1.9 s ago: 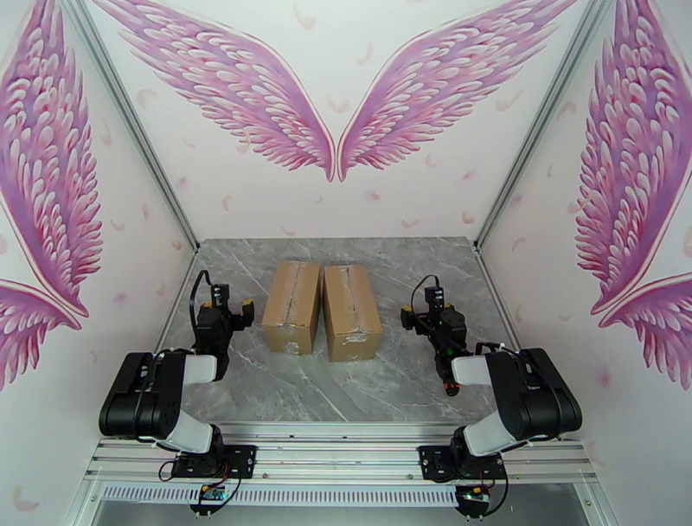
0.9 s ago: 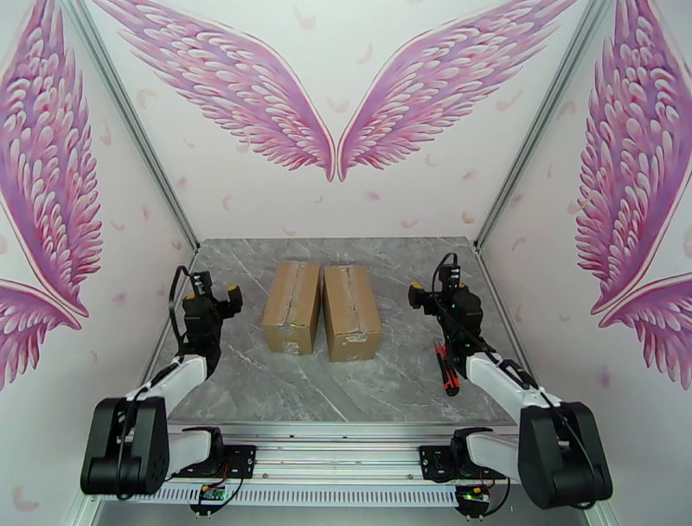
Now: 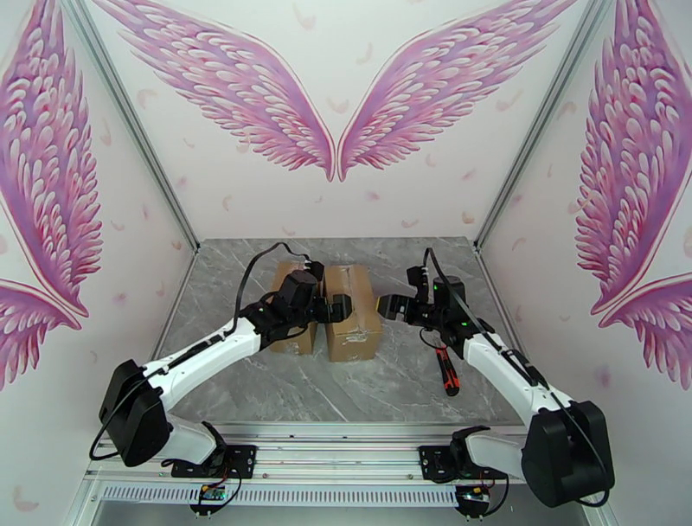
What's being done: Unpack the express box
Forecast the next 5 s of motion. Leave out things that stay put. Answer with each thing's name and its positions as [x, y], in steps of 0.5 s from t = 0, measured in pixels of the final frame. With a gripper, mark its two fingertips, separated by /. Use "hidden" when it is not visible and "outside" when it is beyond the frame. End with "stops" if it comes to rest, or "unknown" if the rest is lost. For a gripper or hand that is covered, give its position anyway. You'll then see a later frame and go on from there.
taped cardboard box: [292, 306] [282, 302] [270, 297] stops
red and black utility knife: [447, 369] [447, 369] [447, 369] [447, 369] [447, 369] [446, 369] [444, 370] [443, 370] [441, 371] [435, 368] [424, 355]
left gripper: [321, 304]/[345, 317] [310, 293]/[332, 305] [311, 288]/[332, 302] [316, 290]/[337, 309] stops
right gripper: [376, 305]/[414, 295] [362, 304]/[397, 295] [361, 305]/[396, 295] [397, 325]/[434, 318] [421, 349]/[459, 353] [422, 357]/[458, 366] [420, 357]/[455, 365] [418, 356]/[453, 364] [421, 359]/[453, 367] [424, 358]/[446, 363] [418, 348]/[434, 351]

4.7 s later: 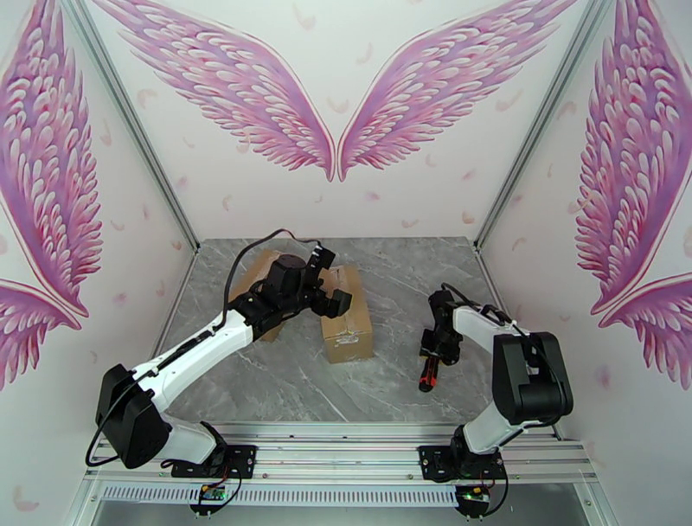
red and black utility knife: [431, 366] [420, 348] [415, 342] [410, 329] [399, 309] [389, 308] [385, 307] [384, 307] [385, 307] stops
left gripper: [321, 293]/[337, 315] [321, 293]/[337, 314] [321, 292]/[337, 314] [322, 284]/[340, 306] [327, 268]/[347, 290] [337, 266]/[357, 286] [354, 274]/[366, 289] [363, 280]/[367, 286] [364, 281]/[365, 286] [357, 281]/[361, 288] [331, 285]/[351, 303]
right gripper: [425, 356]/[441, 359] [413, 342]/[429, 345] [409, 340]/[422, 342] [405, 330]/[416, 330] [391, 313]/[404, 308] [381, 314]/[394, 306] [378, 314]/[391, 306] [377, 315]/[390, 306] [377, 314]/[390, 306] stops

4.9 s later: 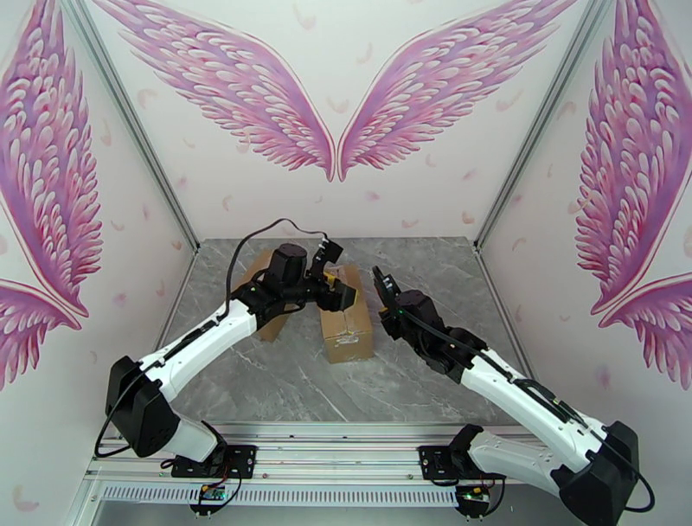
red and black utility knife: [388, 302] [384, 303] [372, 308] [371, 305] [372, 308] [369, 313] [364, 315] [362, 315] [364, 312] [369, 300] [382, 273]
left gripper: [338, 280]/[357, 299] [303, 302]/[326, 318] [312, 300]/[335, 318] [319, 279]/[338, 297] [334, 286]/[351, 307] [337, 293]/[351, 317] [339, 299]/[349, 320] [342, 306]/[347, 322] [348, 312]/[349, 319] [356, 301]/[359, 309] [364, 277]/[366, 284]
right gripper: [381, 310]/[394, 301] [375, 310]/[388, 302] [363, 317]/[376, 305] [368, 315]/[378, 301] [374, 315]/[378, 301] [375, 317]/[376, 304] [372, 319]/[372, 305] [371, 320]/[369, 305] [369, 323]/[371, 303] [365, 324]/[391, 291] [383, 310]/[409, 286]

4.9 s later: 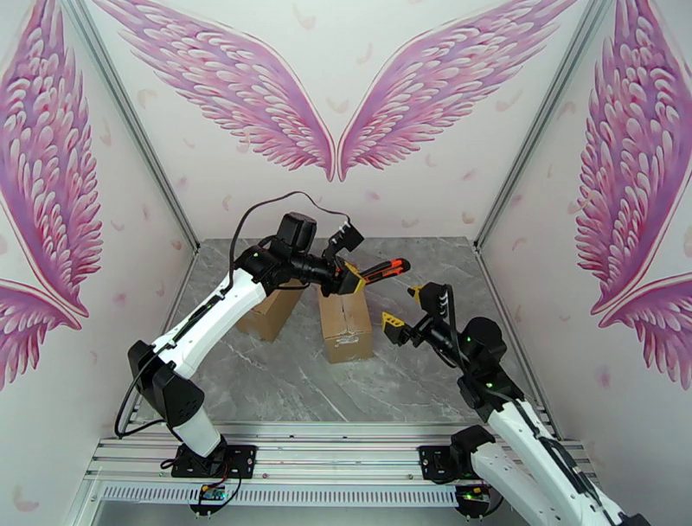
taped cardboard box: [346, 314] [346, 314] [346, 314] [346, 314] [346, 314] [348, 314] [357, 314] [367, 315] stops
red and black utility knife: [379, 273] [392, 272] [401, 273] [403, 276] [407, 284] [414, 291] [408, 282] [402, 273] [398, 267] [369, 262] [360, 260]
left gripper: [362, 277]/[364, 284] [372, 278]/[374, 285] [378, 279]/[380, 287] [370, 278]/[378, 292] [341, 286]/[358, 307] [312, 308]/[334, 326] [329, 313]/[349, 332] [346, 318]/[364, 339] [315, 272]/[336, 288] [328, 276]/[339, 285] [336, 280]/[338, 285]
right gripper: [383, 314]/[409, 288] [383, 294]/[408, 278] [385, 280]/[406, 271] [391, 276]/[404, 272] [400, 279]/[409, 278] [408, 286]/[418, 284] [400, 278]/[411, 276] [393, 271]/[404, 267] [386, 267]/[399, 262] [356, 261]/[369, 257] [347, 260]/[360, 254]

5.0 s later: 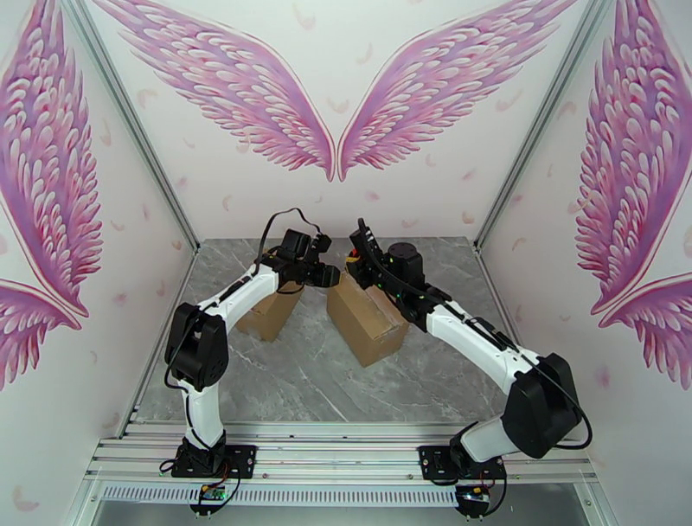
taped cardboard box: [367, 315] [367, 315] [369, 315] [372, 316] [373, 317] [374, 317] [375, 319] [376, 322] stops
red and black utility knife: [360, 260] [358, 260] [357, 263] [358, 268] [362, 272] [363, 273] [366, 277] [370, 280] [374, 281] stops
right gripper: [347, 260]/[360, 254] [346, 260]/[359, 254] [345, 263]/[358, 258] [345, 267]/[358, 262] [349, 271]/[362, 266] [350, 273]/[363, 268] [353, 277]/[366, 271] [357, 280]/[370, 274] [361, 280]/[374, 275] stops

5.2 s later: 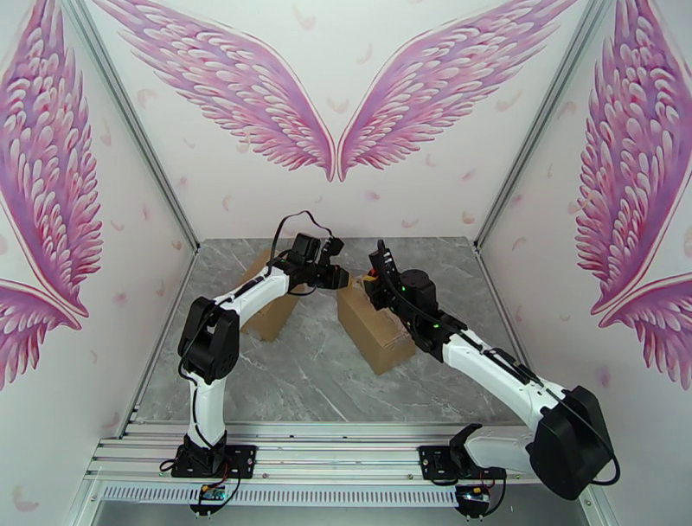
red and black utility knife: [377, 278] [382, 284] [390, 293] [394, 298] [392, 300] [381, 297] [378, 295] [378, 295] [378, 295] [382, 299] [389, 304]
left gripper: [347, 281]/[349, 286] [350, 282]/[353, 287] [351, 282]/[353, 287] [351, 282]/[353, 287] [344, 285]/[347, 289] [332, 286]/[334, 290] [328, 284]/[330, 288] [334, 284]/[336, 288] [335, 287]/[337, 291] stops
right gripper: [364, 278]/[377, 273] [369, 282]/[382, 278] [377, 292]/[390, 288] [382, 298]/[395, 292] [379, 301]/[392, 295] [368, 298]/[381, 291] [365, 297]/[378, 290] [365, 297]/[378, 290] [365, 297]/[378, 290] [370, 300]/[382, 293] [376, 305]/[389, 299]

